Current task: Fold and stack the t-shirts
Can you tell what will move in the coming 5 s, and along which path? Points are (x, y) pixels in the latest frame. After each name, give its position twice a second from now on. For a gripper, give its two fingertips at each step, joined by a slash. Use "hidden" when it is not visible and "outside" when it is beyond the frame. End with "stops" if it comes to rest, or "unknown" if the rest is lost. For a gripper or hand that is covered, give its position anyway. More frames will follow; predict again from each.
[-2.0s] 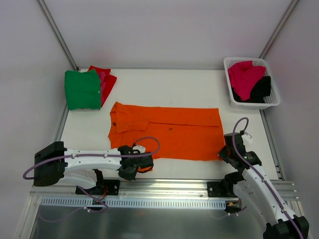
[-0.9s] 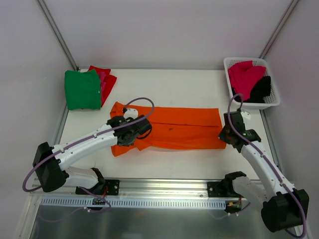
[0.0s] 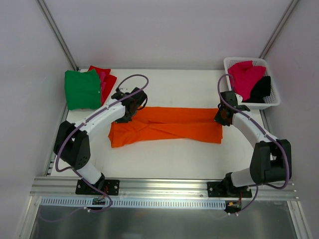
orange t-shirt: (165, 124) (165, 123) (165, 123) (165, 123) (165, 123) (165, 123) (166, 123) (173, 130) (174, 138) stops
robot's left gripper: (117, 121)/(118, 121) (120, 119)/(121, 119) (112, 117)/(127, 118) (119, 118)/(139, 117) (133, 132)/(134, 132) (133, 128)/(134, 128) (135, 122)/(136, 121) (150, 107)/(151, 107) (165, 104)/(166, 104) (163, 96)/(164, 95) (152, 100)/(160, 97)
robot's right gripper: (219, 122)/(219, 122) (217, 116)/(217, 116) (214, 116)/(218, 118) (212, 104)/(224, 109) (206, 126)/(206, 126) (203, 128)/(203, 128) (201, 133)/(201, 133) (192, 160)/(192, 160) (168, 173)/(168, 173) (159, 177)/(159, 177) (157, 165)/(168, 158)

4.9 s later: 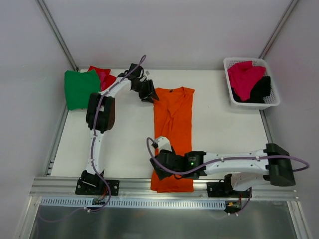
robot's left gripper: (155, 102)/(160, 99) (142, 119)/(152, 118) (137, 138)/(146, 137) (137, 142)/(147, 140) (137, 143)/(147, 142) (137, 143)/(147, 142) (137, 143)/(146, 142) (137, 144)/(147, 143) (138, 144)/(147, 143) (144, 154)/(153, 155) (153, 167)/(162, 170)
robot's right gripper: (157, 171)/(167, 164) (165, 167)/(176, 161) (174, 170)/(181, 168) (176, 176)/(182, 174) (170, 179)/(174, 177) (166, 184)/(169, 183) (167, 184)/(167, 184) (179, 172)/(179, 172) (180, 175)/(180, 175) (178, 185)/(178, 185) (179, 185)/(179, 185)

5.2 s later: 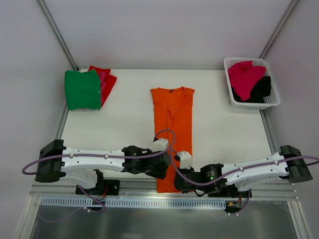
robot's left gripper: (156, 171)/(165, 174) (154, 182)/(163, 186) (155, 184)/(164, 187) (156, 185)/(164, 188) (150, 138)/(162, 138) (146, 123)/(156, 122) (146, 124)/(156, 122) (144, 127)/(154, 125) stops
robot's right gripper: (179, 185)/(179, 185) (176, 187)/(185, 183) (179, 181)/(192, 176) (200, 150)/(200, 150) (193, 124)/(193, 124) (175, 95)/(179, 96) (170, 102)/(173, 103) (165, 112)/(169, 113) (169, 113)/(172, 114) (170, 110)/(173, 111) (170, 104)/(173, 104)

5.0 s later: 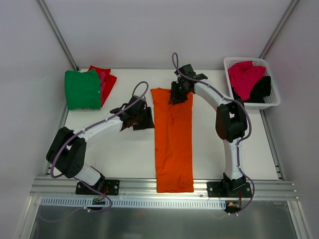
robot's left gripper: (145, 127)/(154, 126) (145, 127)/(154, 126) (144, 130)/(153, 128) (144, 130)/(153, 128) (144, 129)/(153, 128) (144, 130)/(153, 128) (146, 130)/(154, 129) (148, 123)/(157, 122) (157, 90)/(159, 89) (164, 111)/(164, 110) (159, 102)/(159, 102)
robot's right gripper: (170, 104)/(173, 104) (170, 106)/(173, 106) (172, 110)/(175, 110) (171, 112)/(174, 112) (170, 109)/(172, 109) (174, 115)/(174, 115) (178, 118)/(180, 118) (176, 118)/(189, 119) (188, 119)/(188, 119) (188, 119)/(188, 119) (185, 109)/(185, 109)

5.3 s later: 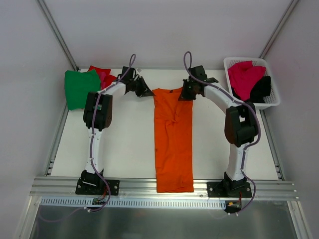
robot's left gripper: (154, 95)/(155, 94) (159, 98)/(160, 98) (165, 99)/(166, 99) (161, 102)/(162, 101) (154, 101)/(155, 100) (154, 101)/(155, 100) (154, 101)/(155, 100) (154, 101)/(155, 100) (154, 101)/(155, 100) (149, 109)/(153, 107) (145, 145)/(159, 145)
robot's right gripper: (179, 100)/(179, 100) (177, 103)/(177, 103) (174, 106)/(174, 106) (175, 107)/(175, 107) (180, 110)/(180, 110) (191, 115)/(191, 115) (166, 108)/(166, 108) (170, 121)/(170, 121) (184, 127)/(184, 127) (185, 123)/(187, 123) (185, 142)/(196, 142)

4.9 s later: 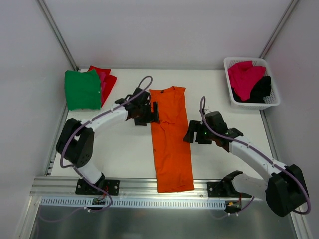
orange t-shirt: (170, 139) (170, 139) (170, 139) (170, 139) (170, 139) (170, 139) (170, 138) (169, 135) (168, 126) (168, 123) (167, 121)
robot's left gripper: (147, 125)/(160, 123) (142, 172)/(155, 173) (153, 182)/(165, 180) (157, 182)/(166, 179) (159, 183)/(168, 180) (160, 185)/(167, 182) (161, 185)/(162, 185) (162, 174)/(163, 174) (150, 157)/(150, 157) (153, 145)/(154, 145) (152, 135)/(153, 135)
robot's right gripper: (184, 139)/(196, 140) (186, 148)/(197, 149) (186, 164)/(196, 167) (186, 177)/(196, 178) (187, 181)/(198, 183) (186, 183)/(190, 185) (188, 184)/(188, 184) (184, 176)/(184, 176) (179, 158)/(179, 158) (176, 148)/(176, 148) (176, 134)/(176, 134)

